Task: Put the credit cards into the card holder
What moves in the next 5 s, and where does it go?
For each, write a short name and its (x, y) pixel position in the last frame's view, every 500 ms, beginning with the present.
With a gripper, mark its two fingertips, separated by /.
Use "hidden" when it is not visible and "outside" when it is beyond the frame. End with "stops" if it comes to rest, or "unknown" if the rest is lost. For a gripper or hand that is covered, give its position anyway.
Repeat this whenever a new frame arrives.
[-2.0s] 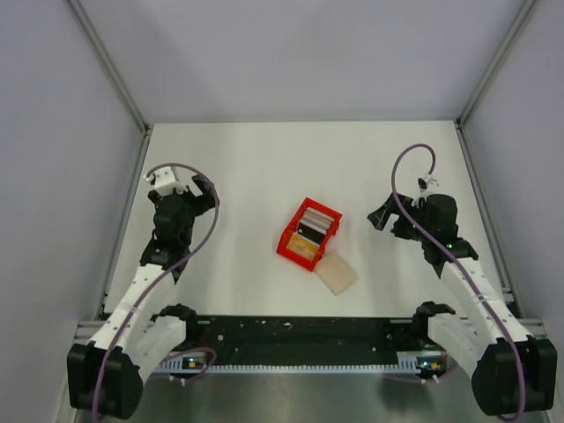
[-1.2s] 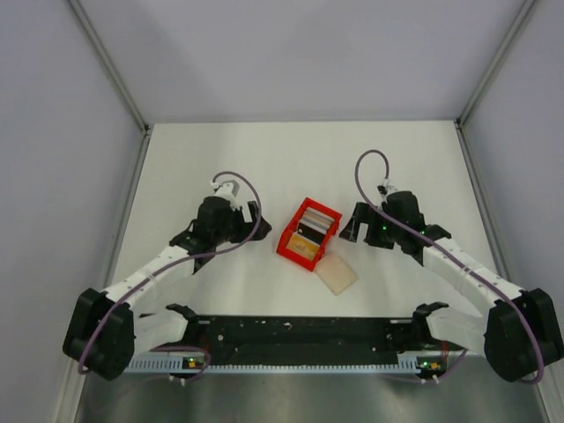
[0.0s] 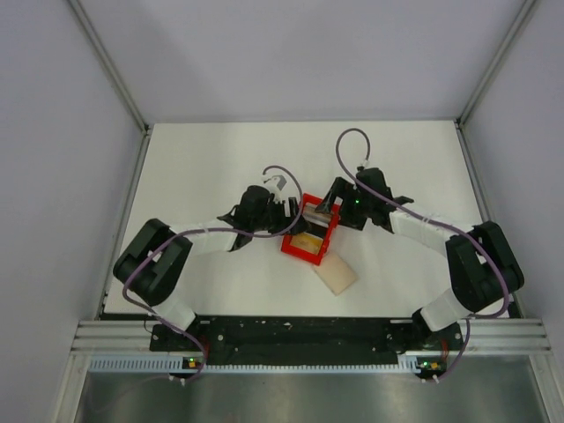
red plastic card bin: (311, 229) (321, 222) (327, 216) stops
beige card holder: (336, 273) (336, 273) (336, 273) (334, 273) (328, 271) (322, 270) (294, 284) (271, 300) (271, 300) (271, 299) (276, 283)
gold credit card: (306, 242) (314, 233) (320, 229) stops
robot's left gripper: (293, 225)/(310, 226) (312, 204)/(327, 205) (304, 195)/(324, 198) (274, 238)/(295, 239) (269, 254)/(290, 255) (262, 252)/(284, 253) (219, 248)/(245, 239) (211, 254)/(236, 243) (238, 281)/(257, 274) (254, 287)/(262, 284) (254, 282)/(266, 278)
robot's right gripper: (316, 210)/(337, 222) (328, 203)/(349, 216) (348, 202)/(371, 215) (346, 260)/(364, 268) (343, 273)/(343, 273) (332, 268)/(332, 268) (298, 281)/(298, 281) (285, 287)/(305, 276) (287, 302)/(305, 301) (276, 301)/(286, 303) (280, 292)/(280, 292)

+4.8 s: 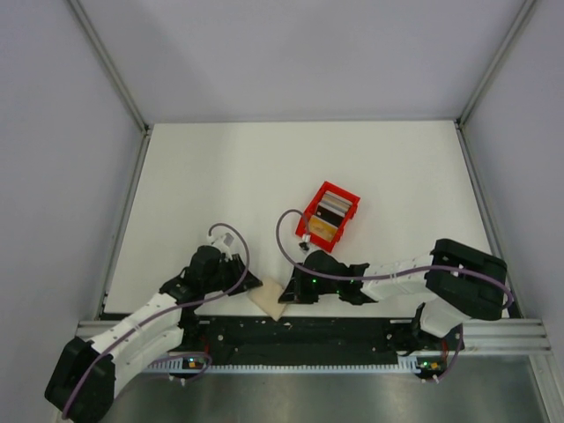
beige card holder: (270, 299) (288, 252) (297, 260) (300, 263) (300, 264) (300, 264) (297, 265) (293, 266) (293, 266) (290, 265) (289, 263)
robot's left gripper: (257, 284)/(261, 283) (236, 257)/(258, 250) (200, 254)/(221, 239) (196, 255)/(217, 239) (236, 249)/(257, 244) (262, 254)/(279, 254) (277, 260)/(289, 262) (266, 266)/(280, 267) (269, 252)/(286, 254) (272, 267)/(284, 267) (258, 258)/(277, 258)
robot's right gripper: (279, 299)/(280, 299) (294, 257)/(294, 257) (301, 270)/(302, 269) (292, 292)/(305, 278) (315, 278)/(333, 277) (313, 268)/(329, 271) (301, 263)/(314, 263) (302, 256)/(315, 254) (304, 266)/(315, 267) (292, 257)/(304, 257) (297, 244)/(310, 241)

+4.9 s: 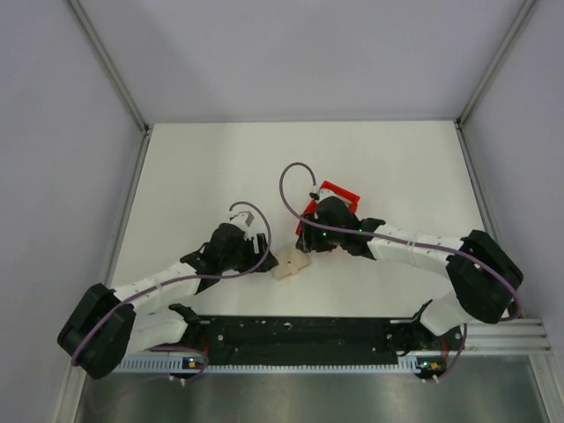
robot's left gripper: (258, 262)/(277, 262) (258, 258)/(278, 259) (262, 257)/(279, 259) (269, 258)/(278, 259) (275, 259)/(275, 259) (274, 258)/(274, 258) (274, 259)/(274, 259) (274, 259)/(274, 259) (260, 261)/(270, 260) (248, 249)/(266, 247) (242, 250)/(262, 247)
robot's right gripper: (298, 245)/(311, 243) (287, 256)/(296, 254) (289, 265)/(298, 264) (286, 267)/(292, 267) (285, 269)/(290, 269) (284, 269)/(285, 269) (286, 271)/(287, 270) (285, 282)/(286, 280) (297, 302)/(299, 298) (282, 251)/(287, 250) (287, 285)/(290, 284)

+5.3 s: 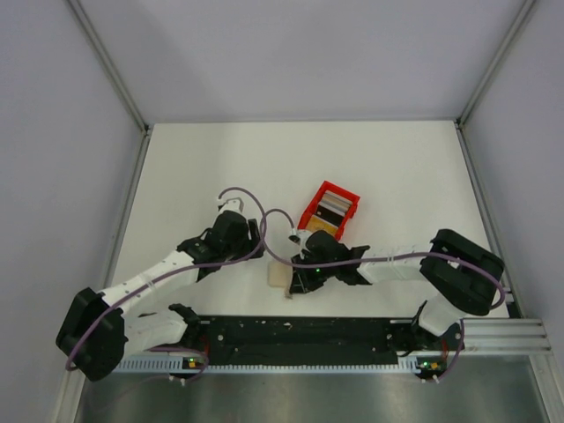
beige card holder: (287, 273) (287, 270) (286, 268) (284, 266) (283, 265) stops
robot's left gripper: (242, 250)/(262, 247) (241, 253)/(263, 250) (259, 247)/(282, 248) (266, 255)/(286, 256) (263, 265)/(281, 264) (248, 262)/(269, 259) (237, 265)/(259, 262) (237, 266)/(259, 263) (240, 266)/(261, 263) (242, 251)/(265, 248) (250, 262)/(272, 259)
robot's right gripper: (290, 291)/(294, 289) (298, 287)/(309, 282) (294, 277)/(307, 279) (291, 265)/(303, 269) (290, 253)/(304, 254) (282, 251)/(297, 248) (285, 258)/(295, 256) (305, 269)/(310, 268) (306, 269)/(311, 268) (295, 254)/(303, 254) (283, 258)/(295, 257)

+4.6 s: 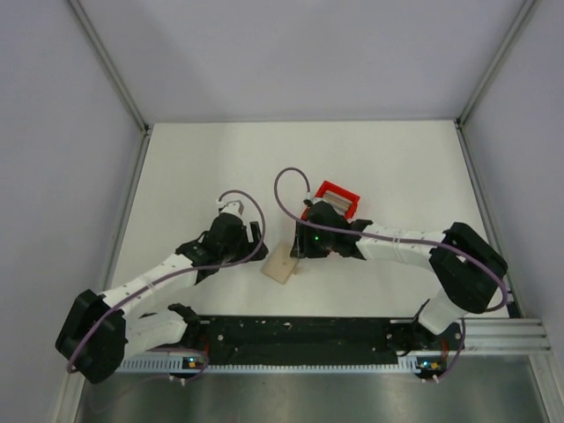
red plastic card bin: (328, 216) (328, 216) (328, 216) (329, 217) (336, 219) (339, 219) (341, 219) (343, 218) stops
gold credit card: hidden hidden (321, 228) (322, 228) (326, 226) (328, 226) (329, 225) (333, 224) stops
robot's left gripper: (243, 253)/(266, 250) (253, 262)/(274, 259) (250, 258)/(273, 256) (253, 243)/(278, 240) (258, 243)/(283, 241) (266, 237)/(290, 236) (265, 237)/(289, 236) (262, 238)/(287, 237) (262, 240)/(287, 239) (268, 237)/(292, 236) (288, 231)/(310, 229)
robot's right gripper: (292, 254)/(302, 254) (280, 254)/(292, 253) (306, 209)/(323, 207) (333, 203)/(349, 202) (346, 216)/(363, 214) (341, 214)/(362, 207) (341, 216)/(361, 206) (347, 213)/(360, 207) (349, 211)/(355, 207) (334, 212)/(346, 209) (332, 218)/(346, 215)

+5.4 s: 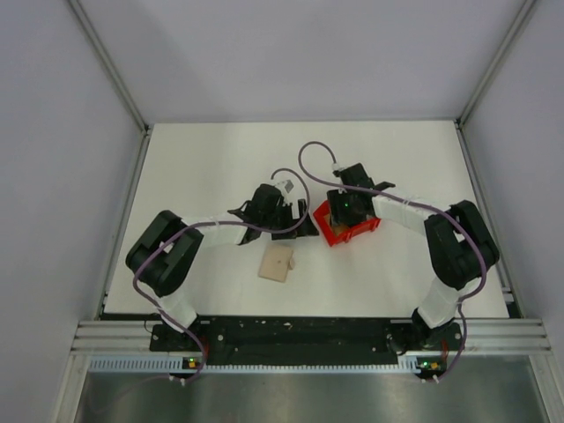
red plastic card bin: (347, 219) (343, 221) (341, 224) (340, 228) (341, 234) (340, 235) (339, 236) (339, 236) (340, 233) stops
gold credit card: (337, 223) (327, 224) (322, 226) (317, 230) (316, 234) hidden hidden hidden hidden hidden hidden
robot's left gripper: (296, 235)/(317, 232) (304, 234)/(323, 230) (310, 231)/(312, 230) (309, 234)/(314, 233) (310, 247)/(316, 246) (305, 250)/(317, 248) (304, 249)/(309, 249) (303, 259)/(306, 258) (309, 252)/(313, 252) stops
robot's right gripper: (332, 224)/(346, 222) (328, 224)/(334, 224) (322, 224)/(328, 224) (316, 223)/(321, 223) (310, 229)/(315, 229) (311, 231)/(320, 230) (309, 230)/(321, 229) (308, 233)/(320, 234) (307, 232)/(319, 234) (309, 232)/(318, 233) (312, 231)/(316, 231)

